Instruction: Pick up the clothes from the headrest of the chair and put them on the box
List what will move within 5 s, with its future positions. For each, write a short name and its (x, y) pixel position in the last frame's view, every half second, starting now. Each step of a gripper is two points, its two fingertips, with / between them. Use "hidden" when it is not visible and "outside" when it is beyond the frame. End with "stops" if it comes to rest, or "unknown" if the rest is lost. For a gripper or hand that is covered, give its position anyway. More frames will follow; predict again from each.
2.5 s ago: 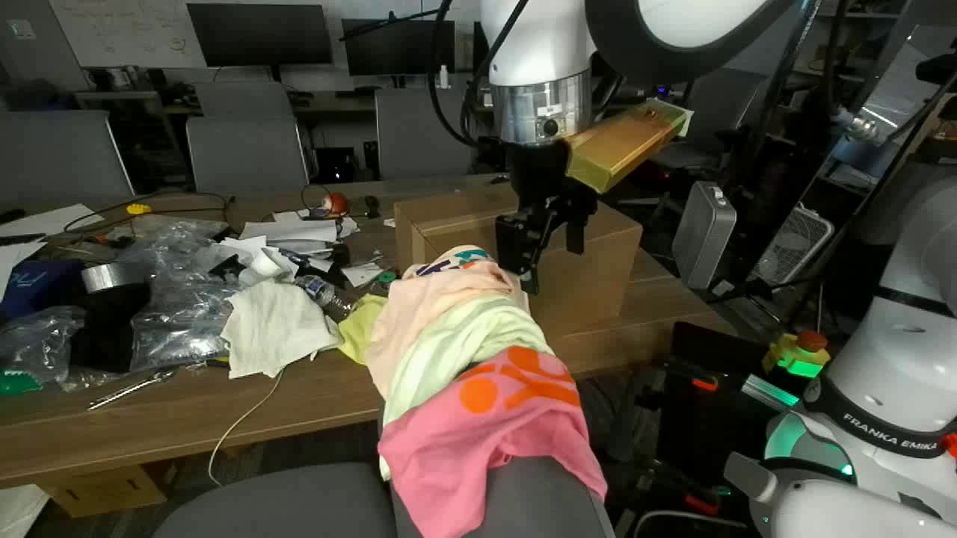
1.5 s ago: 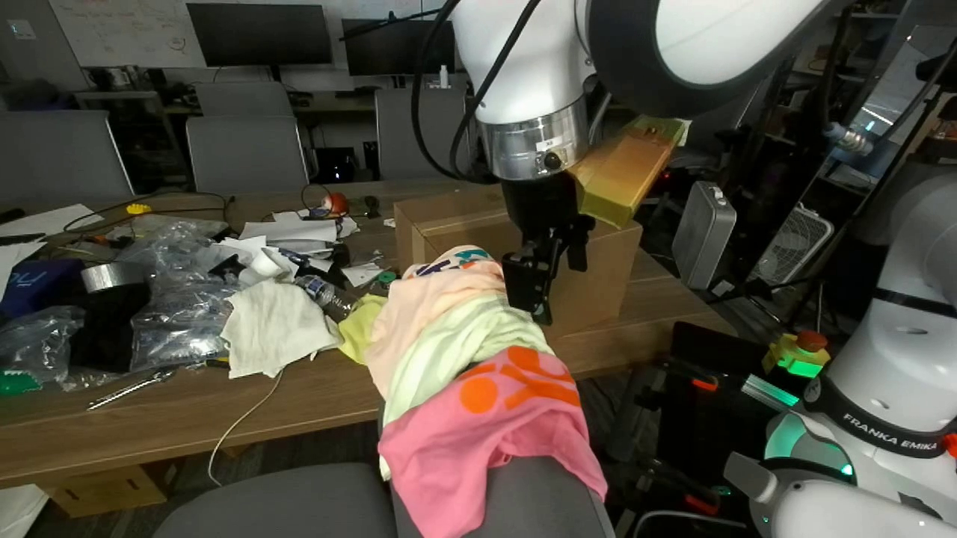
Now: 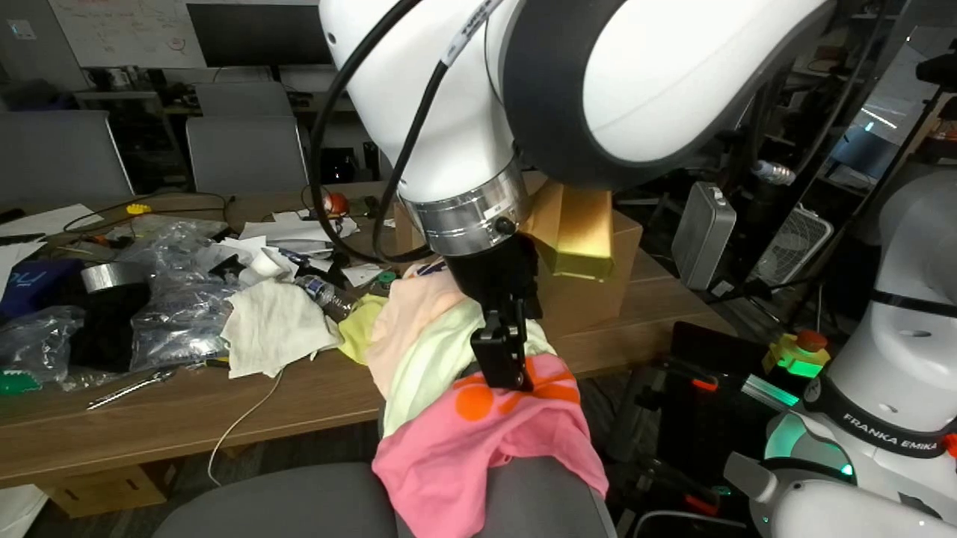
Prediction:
pink cloth with orange print: (484, 439) (486, 437) (489, 426) (495, 411) (505, 396) (502, 382) (502, 347) (516, 298) (529, 249) (531, 209) (513, 202)
pale green cloth: (456, 359) (456, 359) (455, 359) (455, 361) (455, 362) (457, 349) (464, 291) (490, 246) (517, 200) (576, 165) (570, 163)
gripper: (534, 320)/(525, 389) (532, 318)/(525, 385) (532, 325)/(526, 388) (536, 341)/(533, 369) (539, 349)/(539, 350) (533, 326)/(532, 329) (528, 275)/(526, 277) (531, 218)/(529, 219) (561, 159)/(559, 159) (573, 130)/(571, 130) (549, 134)/(546, 134)

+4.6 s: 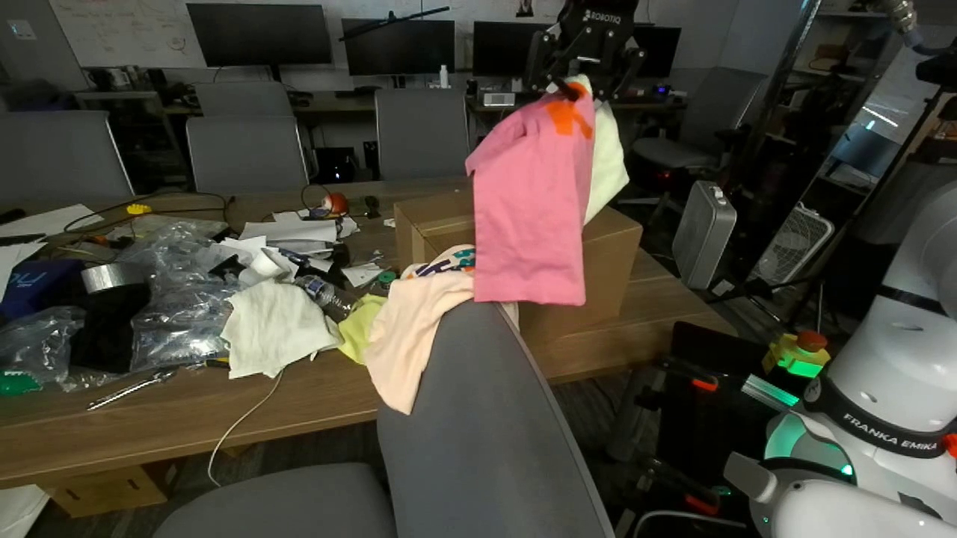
pink cloth with orange print: (531, 202) (508, 200) (483, 188) (475, 162) (497, 142) (506, 148) (498, 185) (490, 222) (486, 239) stops
pale green cloth: (589, 158) (562, 160) (530, 144) (529, 128) (553, 121) (563, 134) (562, 176) (561, 219) (561, 239) stops
gripper: (572, 129)/(570, 129) (538, 132)/(536, 132) (495, 121)/(493, 121) (507, 103)/(505, 103) (536, 98)/(535, 98) (539, 91)/(538, 90) (537, 91)/(535, 90) (555, 95)/(526, 92) (576, 127)/(522, 127) (583, 190)/(515, 206) (588, 246)/(522, 289)

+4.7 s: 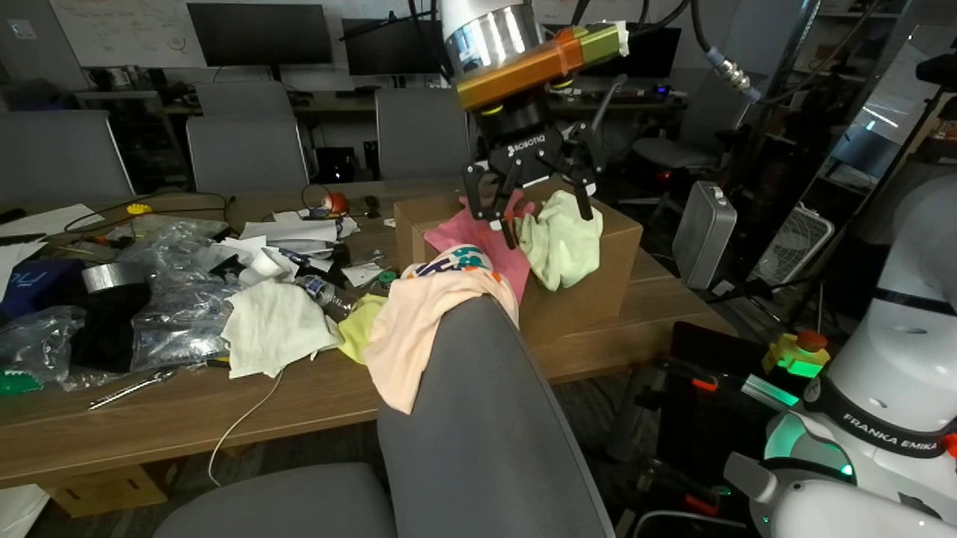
peach shirt with colorful print: (435, 314) (435, 314) (435, 314) (435, 314) (435, 314) (435, 314) (435, 314) (435, 315) (437, 315) (447, 302) (461, 272)
gripper: (588, 219)/(517, 247) (572, 257)/(515, 308) (540, 249)/(497, 308) (508, 248)/(468, 303) (501, 247)/(464, 295) (506, 257)/(471, 304) (505, 263)/(474, 307) (498, 281)/(486, 298) (493, 287)/(491, 290) (485, 252)/(483, 254) (485, 194)/(481, 196)

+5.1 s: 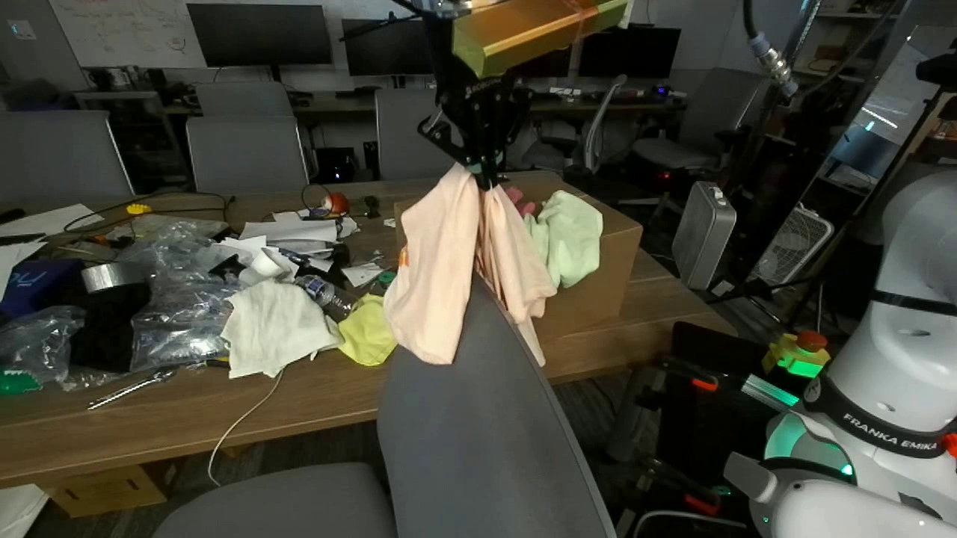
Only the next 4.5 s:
peach shirt with colorful print: (464, 265) (493, 219) (549, 191) (556, 163) (541, 145) (525, 138) (517, 190) (516, 229) stops
gripper: (487, 182)/(484, 183) (528, 129)/(525, 130) (574, 101)/(571, 101) (583, 77)/(579, 76) (561, 52)/(558, 52) (538, 51)/(535, 51) (537, 47)/(519, 46) (554, 40)/(506, 37) (562, 53)/(502, 51) (617, 102)/(554, 115)

